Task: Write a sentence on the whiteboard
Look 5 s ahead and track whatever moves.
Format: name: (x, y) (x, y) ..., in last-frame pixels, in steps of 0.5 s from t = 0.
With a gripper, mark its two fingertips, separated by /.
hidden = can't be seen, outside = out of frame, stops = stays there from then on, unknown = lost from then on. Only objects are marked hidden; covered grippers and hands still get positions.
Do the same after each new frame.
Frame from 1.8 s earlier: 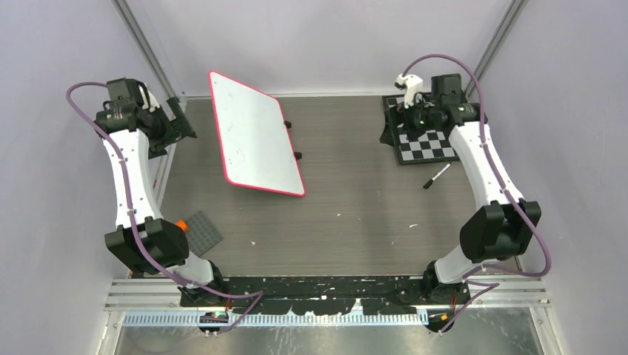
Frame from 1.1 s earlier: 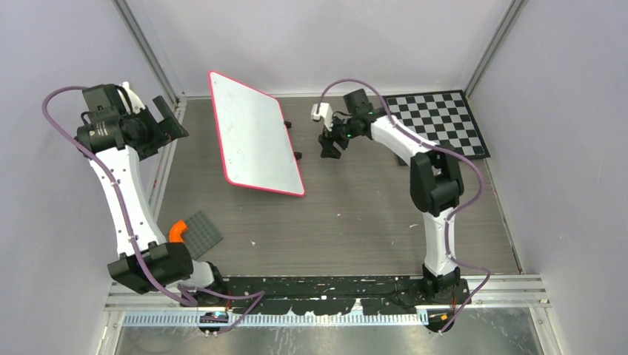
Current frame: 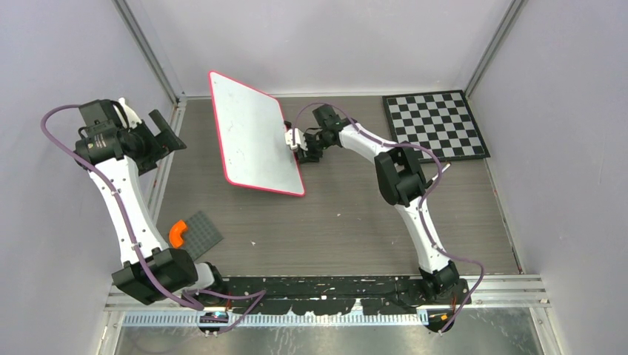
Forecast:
red-framed whiteboard: (255, 136) (257, 137) (288, 143) (327, 155) (332, 157) (331, 158) stops
robot's left gripper: (157, 164)/(183, 145) (157, 164)/(184, 146) (165, 170)/(191, 151) (174, 178)/(199, 159) (176, 181)/(201, 163) (177, 180)/(202, 162) (181, 167)/(205, 152) (191, 147)/(217, 136) (188, 145)/(215, 134) (186, 148)/(213, 137) (182, 147)/(210, 137)
robot's right gripper: (299, 163)/(297, 154) (301, 164)/(301, 162) (323, 184)/(324, 182) (340, 210)/(342, 208) (337, 214)/(340, 213) (331, 221)/(340, 216) (344, 199)/(359, 192) (431, 155)/(445, 163) (436, 167)/(449, 176) (438, 171)/(447, 178) (439, 179)/(441, 180)

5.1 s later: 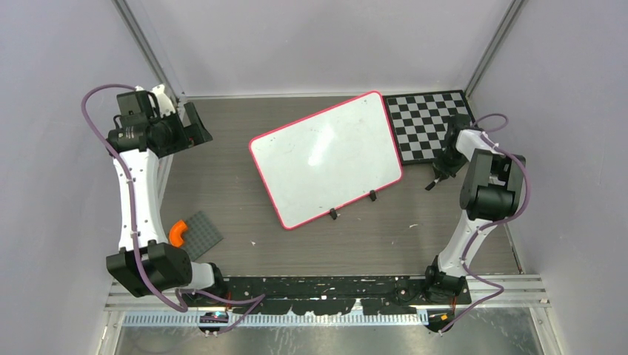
white marker pen: (438, 177) (433, 143) (394, 103) (347, 87) (332, 91) (326, 94) (322, 109) (326, 145) (332, 168) (341, 176) (339, 177)
black marker cap: (430, 186) (426, 152) (385, 118) (339, 108) (324, 113) (316, 116) (310, 128) (309, 157) (313, 176) (320, 182) (318, 183)
robot's left gripper: (182, 147)/(210, 136) (180, 132)/(209, 124) (220, 121)/(244, 121) (291, 129)/(306, 140) (314, 124)/(328, 130) (324, 126)/(325, 127) (308, 132)/(310, 134) (305, 170)/(306, 173) (311, 191)/(311, 193) (317, 192)/(317, 195) (318, 193)/(318, 196)
robot's right gripper: (440, 180)/(440, 180) (442, 158)/(442, 158) (397, 99)/(398, 99) (342, 90)/(342, 90) (329, 95)/(329, 95) (328, 99)/(328, 99) (336, 106)/(353, 107) (357, 179)/(366, 160) (349, 189)/(351, 170) (342, 187)/(342, 175) (338, 179)/(339, 176)

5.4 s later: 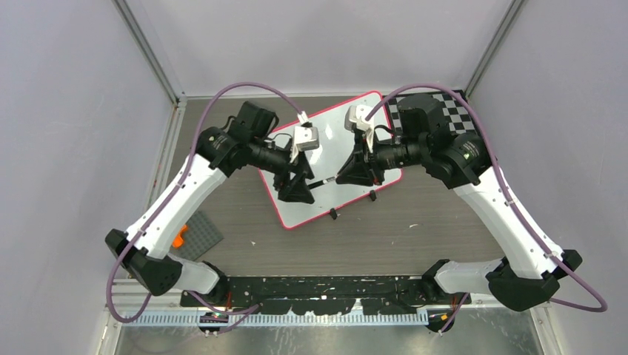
white marker pen: (335, 177) (336, 174) (342, 163) (363, 143) (389, 140) (390, 160) (372, 165) (355, 169) (347, 167) (336, 166) (315, 158)
black marker cap: (315, 184) (315, 182) (303, 175) (260, 157) (220, 130) hidden hidden hidden hidden (224, 211) (224, 211)
robot's left gripper: (314, 178)/(315, 200) (314, 173)/(316, 184) (305, 179)/(305, 181) (264, 155)/(264, 156) (218, 154)/(219, 154) (214, 204)/(216, 204) (213, 217)/(215, 218) (213, 222)/(215, 223) (221, 213)/(226, 214) (221, 181)/(234, 183) (240, 152)/(247, 151)
robot's right gripper: (337, 178)/(337, 175) (332, 175)/(332, 173) (334, 167)/(335, 165) (363, 132)/(365, 132) (389, 146)/(391, 146) (388, 160)/(390, 160) (372, 164)/(374, 162) (352, 170)/(354, 169) (346, 171)/(348, 169) (335, 168)/(336, 166) (305, 155)/(306, 153)

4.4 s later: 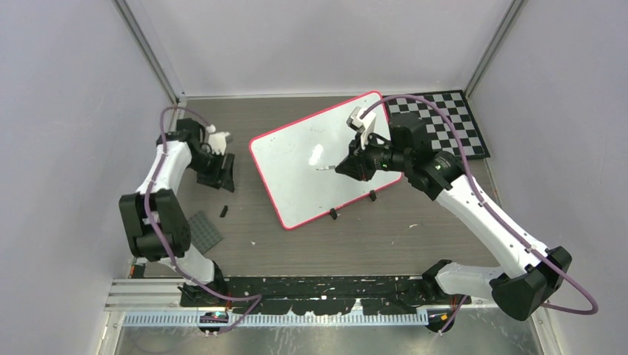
white marker pen: (339, 167) (317, 159) (295, 152) (295, 148) (297, 145) (299, 146) (302, 149) (302, 148) (299, 148) (293, 144) (295, 144)
robot's left gripper: (220, 188)/(233, 190) (239, 152)/(246, 152) (249, 148)/(255, 147) (248, 142)/(254, 141) (250, 143)/(258, 143) (271, 138)/(271, 138) (271, 143)/(272, 144) (264, 142)/(267, 144) (259, 139)/(261, 139) stops
robot's right gripper: (337, 168)/(338, 166) (307, 156)/(309, 154) (291, 152)/(292, 150) (291, 150)/(292, 148) (294, 145)/(296, 143) (296, 147)/(297, 144) (299, 151)/(301, 149) (300, 149)/(302, 147) (295, 148)/(296, 146) stops

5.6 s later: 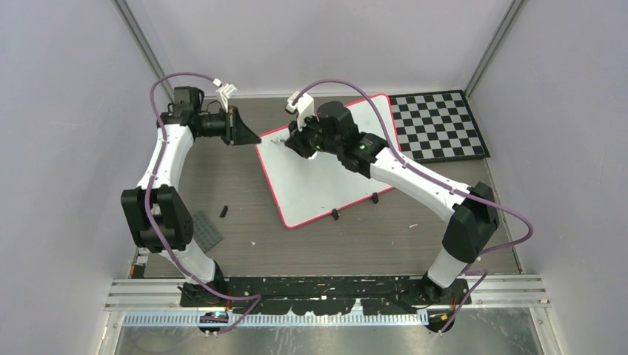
white marker pen: (291, 142) (290, 153) (294, 160) (297, 157) (297, 153) (296, 151) (298, 157) (301, 159) (304, 149) stops
robot's right gripper: (287, 143)/(288, 141) (284, 151)/(286, 149) (289, 162)/(290, 160) (293, 156)/(295, 153) (290, 153)/(292, 151) (291, 152)/(292, 150) (293, 157)/(295, 155) (295, 163)/(296, 161) (302, 144)/(303, 142) (300, 147)/(301, 145) (299, 151)/(300, 149)

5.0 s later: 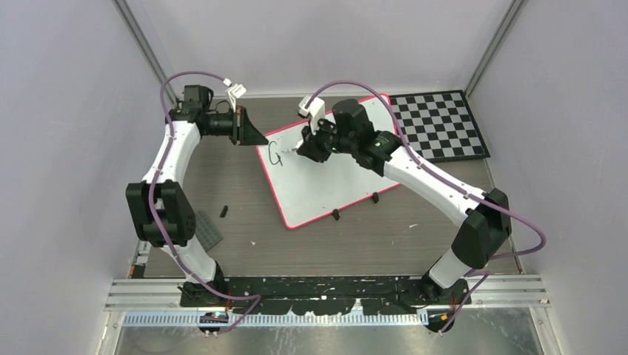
white marker pen: (302, 150) (302, 153) (303, 155) (307, 150) (306, 149) (309, 146) (314, 143) (317, 152) (321, 143) stops
robot's right gripper: (299, 151)/(300, 149) (299, 151)/(300, 149) (300, 157)/(301, 155) (306, 151)/(308, 149) (299, 150)/(301, 148) (309, 144)/(310, 142) (310, 145)/(311, 143) (312, 152)/(314, 150) (316, 144)/(318, 142) (309, 146)/(310, 144) (322, 142)/(324, 140)

